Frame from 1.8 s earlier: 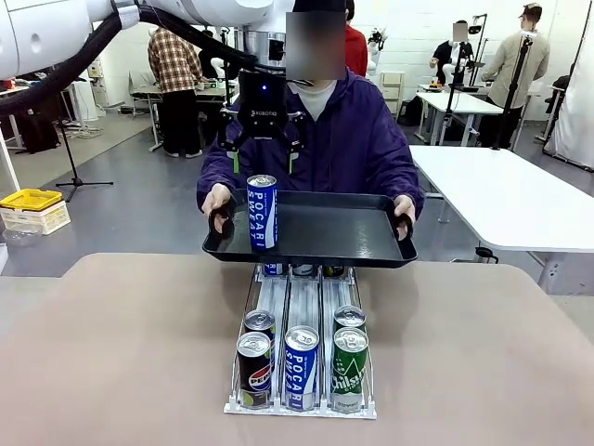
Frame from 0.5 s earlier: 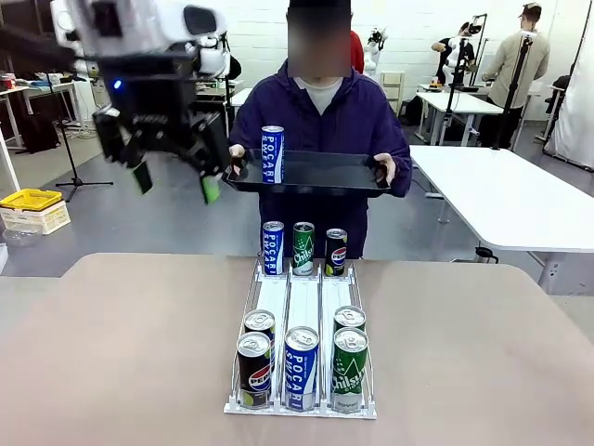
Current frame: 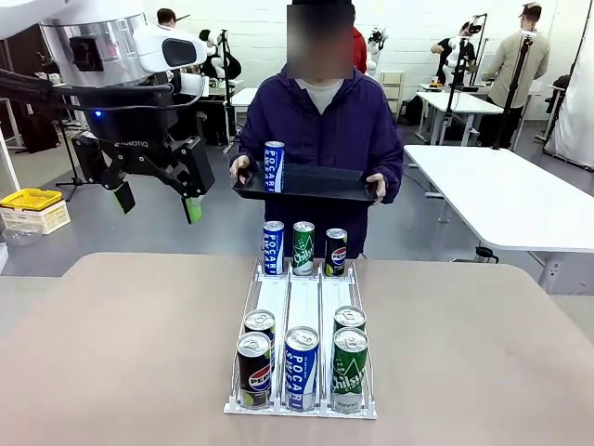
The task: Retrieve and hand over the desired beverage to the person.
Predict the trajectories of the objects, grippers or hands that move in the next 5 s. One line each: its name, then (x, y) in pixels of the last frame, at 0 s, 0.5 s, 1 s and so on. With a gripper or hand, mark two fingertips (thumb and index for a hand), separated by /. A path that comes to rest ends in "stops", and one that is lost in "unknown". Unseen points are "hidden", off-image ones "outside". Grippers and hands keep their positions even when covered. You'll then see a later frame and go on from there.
black serving tray: (305, 184) (307, 195) (307, 196) (307, 197) (307, 199) (307, 200) (305, 200) stops
blue Pocari Sweat can: (274, 167) (276, 179) (276, 180) (277, 182) (277, 182) (277, 183) (275, 185) (272, 186) stops
black Pepsi can: (335, 253) (335, 253) (335, 253) (335, 253) (335, 253) (337, 239) (341, 203) (345, 168) (342, 181) (337, 235) (337, 252)
hand on the left: (234, 169)/(243, 182) (237, 185)/(246, 195) (236, 188)/(245, 196) (236, 189)/(245, 197) (236, 189)/(245, 197) (236, 191)/(245, 198) (234, 191)/(244, 199) stops
hand on the right: (368, 179)/(377, 202) (368, 188)/(379, 206) (368, 190)/(379, 207) (378, 189)/(386, 206) (371, 198)/(381, 212) (342, 201)/(362, 217) (340, 170)/(360, 189) (338, 140)/(359, 162) (335, 154)/(354, 177) (329, 212)/(346, 232) (336, 221)/(355, 241)
robot's left gripper: (193, 219)/(132, 211) (192, 221)/(133, 212) outside outside outside stops

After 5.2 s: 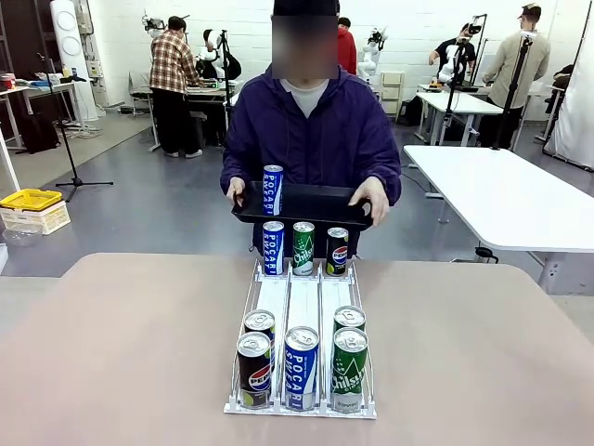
black serving tray: (303, 205) (298, 208) (299, 206) (300, 204) (304, 199) (309, 194) stops
blue Pocari Sweat can: (272, 190) (266, 196) (267, 194) (267, 191) (271, 186) (275, 180) stops
hand on the left: (230, 196)/(240, 205) (224, 200)/(234, 210) (225, 197)/(235, 208) (227, 195)/(236, 206) (231, 189)/(240, 199) (237, 182)/(245, 192) outside outside outside outside outside
hand on the right: (350, 204)/(374, 224) (362, 205)/(368, 220) (364, 202)/(369, 219) (366, 199)/(371, 217) (369, 193)/(374, 211) (373, 185)/(378, 205) stops
robot's left gripper: outside outside (138, 196)/(100, 200) (214, 220)/(161, 225) (214, 218)/(162, 224) (217, 223)/(163, 229) (263, 278)/(205, 279) (273, 311)/(218, 307) (280, 328)/(227, 322) (273, 339)/(220, 332) (275, 343)/(222, 337)

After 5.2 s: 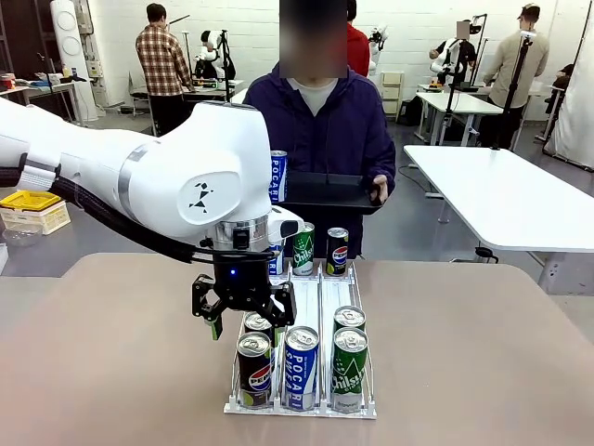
black serving tray: (312, 191) (312, 191) (312, 191) (312, 191) (312, 191) (313, 191) (313, 191) (313, 190) (314, 187) (308, 182) (298, 191)
blue Pocari Sweat can: (278, 177) (278, 177) (278, 176) (277, 176) (277, 176) (277, 176) (278, 176) (278, 176) (280, 170) (276, 166) (263, 175)
black Pepsi can: (254, 370) (254, 370) (254, 370) (254, 370) (254, 370) (253, 369) (252, 366) (251, 358) (238, 287) (268, 236) (274, 237)
black Pepsi can: (260, 345) (260, 345) (260, 345) (260, 345) (260, 345) (260, 345) (260, 346) (260, 348) (256, 370) stops
robot's left gripper: (275, 344)/(221, 337) (275, 343)/(221, 337) (275, 343)/(221, 337) (271, 347)/(218, 338) (272, 356)/(220, 348) (255, 354)/(249, 354) (254, 354)/(253, 354) (268, 349)/(235, 342) (259, 277)/(215, 268) (287, 217)/(247, 215) (294, 215)/(256, 214)

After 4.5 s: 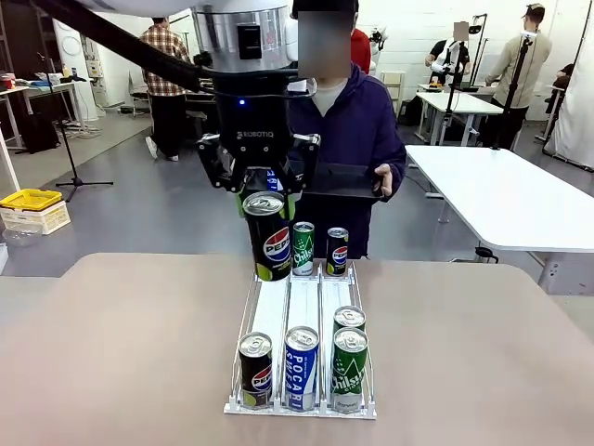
black serving tray: (308, 182) (298, 191) (294, 210) (291, 229) stops
blue Pocari Sweat can: (276, 166) (263, 175) (253, 194) (246, 211) (245, 213) (243, 214) (243, 212) (242, 210) (244, 209) stops
black Pepsi can: (268, 236) (274, 237) (276, 237) (278, 229) (288, 192) (305, 169) (307, 166) (306, 171) (302, 195) (301, 205) (300, 212)
hand on the left: outside (208, 177)/(217, 189) (203, 194)/(211, 210) (198, 212)/(204, 232) (197, 213)/(203, 234) (195, 214)/(201, 234) (197, 212)/(202, 232) (197, 210)/(202, 230) stops
hand on the right: (376, 171)/(385, 194) (374, 175)/(385, 201) (375, 193)/(384, 219) (377, 211)/(382, 236) stops
robot's left gripper: (287, 217)/(247, 215) (294, 215)/(256, 214) (296, 215)/(257, 215) (296, 215)/(257, 215) (303, 184)/(267, 183) (320, 151)/(289, 152) (322, 149)/(291, 150) (322, 152)/(291, 153) (318, 180)/(288, 180) (317, 191)/(289, 189) (322, 193)/(283, 190)

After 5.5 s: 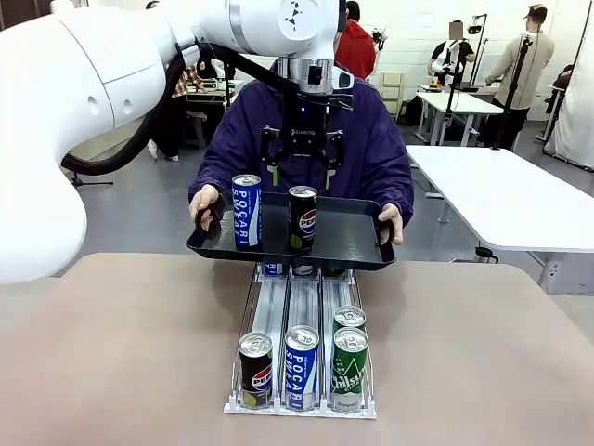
black serving tray: (291, 230) (295, 217) (296, 196) (298, 190) (333, 186) (388, 180) (433, 174) (468, 185) (495, 199) (503, 202) (511, 205)
blue Pocari Sweat can: (247, 212) (252, 199) (256, 177) (260, 172) (303, 170) (376, 168) (447, 167) (491, 177) (521, 192) (529, 197) (538, 202)
black Pepsi can: (302, 218) (304, 206) (305, 183) (306, 176) (344, 173) (403, 167) (451, 164) (479, 173) (501, 186) (511, 189) (522, 193)
hand on the left: (200, 209)/(206, 230) (203, 197)/(211, 217) (211, 179)/(218, 196) (214, 175)/(221, 191) (256, 175)/(260, 192) (332, 177)/(336, 193) (419, 182)/(420, 196) (486, 198)/(481, 209) (523, 216)/(516, 227) (533, 220)/(527, 231) (542, 224)/(537, 235)
hand on the right: (380, 218)/(383, 242) (380, 205)/(383, 229) (374, 184)/(377, 206) (366, 177)/(372, 198) (387, 167)/(398, 188) (422, 162)/(436, 175) (418, 152)/(434, 157) (433, 163)/(447, 161) (461, 176)/(468, 180) (471, 180)/(476, 184) (480, 184)/(484, 188)
robot's left gripper: (324, 190)/(279, 186) (326, 186)/(281, 183) (331, 133)/(281, 130) (269, 99)/(225, 93) (190, 177)/(147, 170) (183, 193)/(138, 188) (182, 192)/(137, 187) (181, 193)/(138, 187) (96, 166)/(78, 168) (13, 130)/(1, 138) (22, 134)/(13, 145)

